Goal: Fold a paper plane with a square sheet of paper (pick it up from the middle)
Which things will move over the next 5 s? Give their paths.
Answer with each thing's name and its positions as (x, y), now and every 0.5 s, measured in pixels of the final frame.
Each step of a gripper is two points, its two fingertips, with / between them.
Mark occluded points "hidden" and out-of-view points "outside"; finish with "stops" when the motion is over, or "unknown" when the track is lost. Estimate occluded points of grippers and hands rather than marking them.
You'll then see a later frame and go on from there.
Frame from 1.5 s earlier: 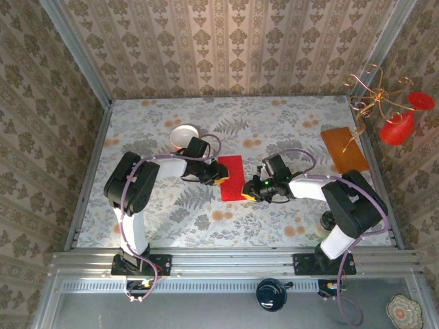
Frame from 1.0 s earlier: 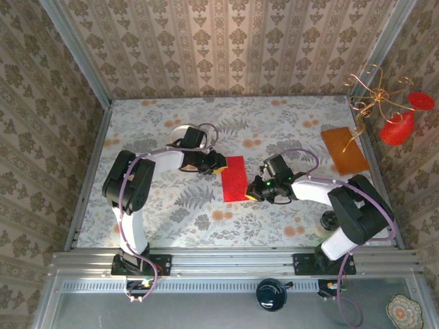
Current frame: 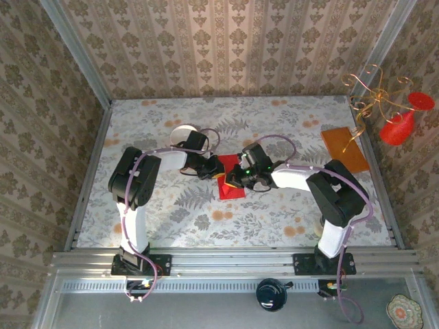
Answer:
robot's left gripper: (223, 174)/(225, 173) (218, 166)/(220, 165) (218, 169)/(220, 168) (218, 169)/(220, 168) (218, 169)/(220, 168) (219, 169)/(220, 168) (219, 169)/(220, 168) (219, 169)/(220, 168) (208, 161)/(211, 160) (202, 165)/(206, 162) (210, 170)/(213, 168)
robot's right gripper: (226, 181)/(226, 181) (226, 181)/(226, 182) (225, 181)/(226, 181) (224, 179)/(225, 179) (223, 178)/(223, 178) (222, 178)/(223, 178) (223, 179)/(223, 180) (223, 180)/(223, 180) (219, 176)/(224, 180) (218, 176)/(224, 179) (222, 180)/(224, 181)

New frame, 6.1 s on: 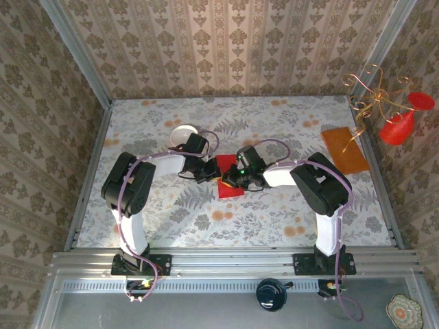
robot's left gripper: (220, 177)/(220, 177) (219, 179)/(219, 178) (219, 179)/(219, 178) (221, 176)/(221, 176) (227, 188)/(228, 188) (226, 192)/(226, 191) (224, 193)/(224, 193) (222, 195)/(223, 195) (212, 203)/(212, 203) (221, 190)/(222, 190) (219, 193)/(220, 193)
robot's right gripper: (223, 180)/(224, 181) (224, 179)/(225, 180) (230, 178)/(230, 179) stops

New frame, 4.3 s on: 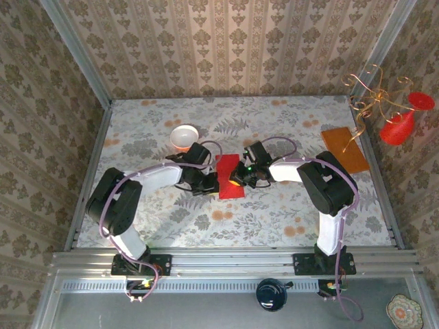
robot's left gripper: (218, 192)/(218, 192) (220, 193)/(220, 193) (219, 194)/(220, 193) (220, 194)/(220, 193) (223, 192)/(223, 191) (221, 194)/(222, 194) (221, 195)/(222, 195) (221, 195)/(221, 195) (223, 193)/(223, 193) (225, 191)/(226, 191) (213, 204)/(214, 204)
robot's right gripper: (232, 180)/(233, 180) (232, 180)/(233, 180) (230, 181)/(230, 181) (228, 187)/(229, 187) (229, 187)/(229, 187) (229, 186)/(230, 186) (242, 171)/(242, 172) (239, 167)/(240, 167) (233, 180)/(234, 180) stops

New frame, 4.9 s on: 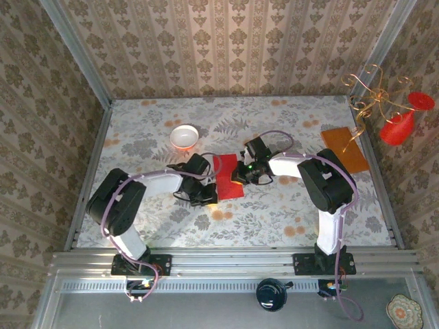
red folded paper: (228, 177) (228, 176) (229, 176) (229, 176) (229, 175) (229, 175) (228, 175) (224, 149) (226, 147) (227, 143) (225, 147)
robot's left gripper: (216, 203)/(216, 203) (217, 178)/(221, 176) (222, 176)/(226, 174) (220, 177)/(224, 176) (220, 177)/(224, 176) (220, 177)/(224, 176) (215, 173)/(220, 169) (203, 157)/(213, 146) (220, 157)/(227, 150) (222, 153)/(225, 150) (214, 154)/(215, 153)
robot's right gripper: (233, 180)/(234, 180) (231, 166)/(237, 169) (235, 176)/(241, 181) (231, 176)/(236, 180) (232, 178)/(236, 181) (229, 178)/(232, 180) (228, 179)/(229, 179) (225, 151)/(225, 152) (227, 147)/(227, 148) (229, 146)/(229, 148) (240, 145)/(245, 153)

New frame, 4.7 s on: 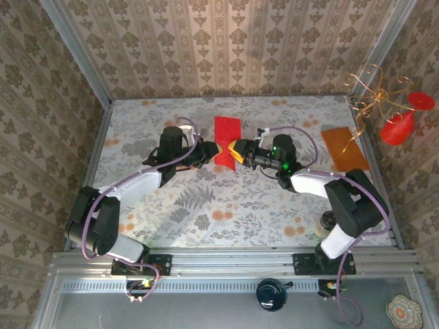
red folded paper: (228, 142) (224, 151) (220, 160) (215, 167) (215, 169) (216, 170) (218, 172) (226, 176) stops
robot's left gripper: (221, 151)/(222, 150) (205, 152)/(206, 152) (203, 160)/(204, 160) (219, 175)/(230, 178) (181, 173)/(196, 164) (169, 180)/(186, 167) (175, 180)/(192, 168) (192, 185)/(208, 175) (208, 188)/(217, 183) (211, 192)/(218, 189) (213, 190)/(219, 187)
robot's right gripper: (230, 145)/(232, 150) (249, 147)/(257, 155) (274, 149)/(285, 157) (281, 152)/(292, 161) (239, 160)/(251, 165) (209, 170)/(220, 174) (214, 179)/(226, 181) (226, 182)/(238, 182) (230, 178)/(239, 181) (233, 180)/(239, 182) (233, 180)/(238, 182)

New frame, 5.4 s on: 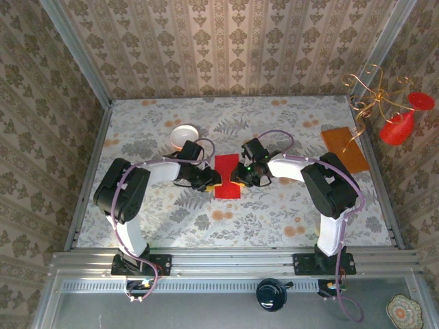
red folded paper: (227, 177) (228, 176) (228, 175) (227, 173) (224, 172) (223, 172) (222, 173) (221, 177) (222, 182) stops
robot's left gripper: (216, 187)/(221, 184) (217, 182)/(221, 180) (220, 181)/(220, 181) (218, 179)/(219, 179) (217, 177)/(218, 177) (218, 176)/(218, 176) (217, 176)/(218, 176) (199, 171)/(203, 167) (216, 167)/(218, 165) (220, 179)/(221, 178) (220, 179)/(222, 178)
robot's right gripper: (233, 180)/(238, 182) (233, 180)/(238, 182) (231, 178)/(238, 180) (234, 170)/(244, 169) (222, 190)/(230, 181) (219, 190)/(225, 181) (220, 184)/(222, 181) (221, 186)/(221, 186) (220, 196)/(221, 196) (222, 198)/(222, 197) (231, 192)/(231, 191)

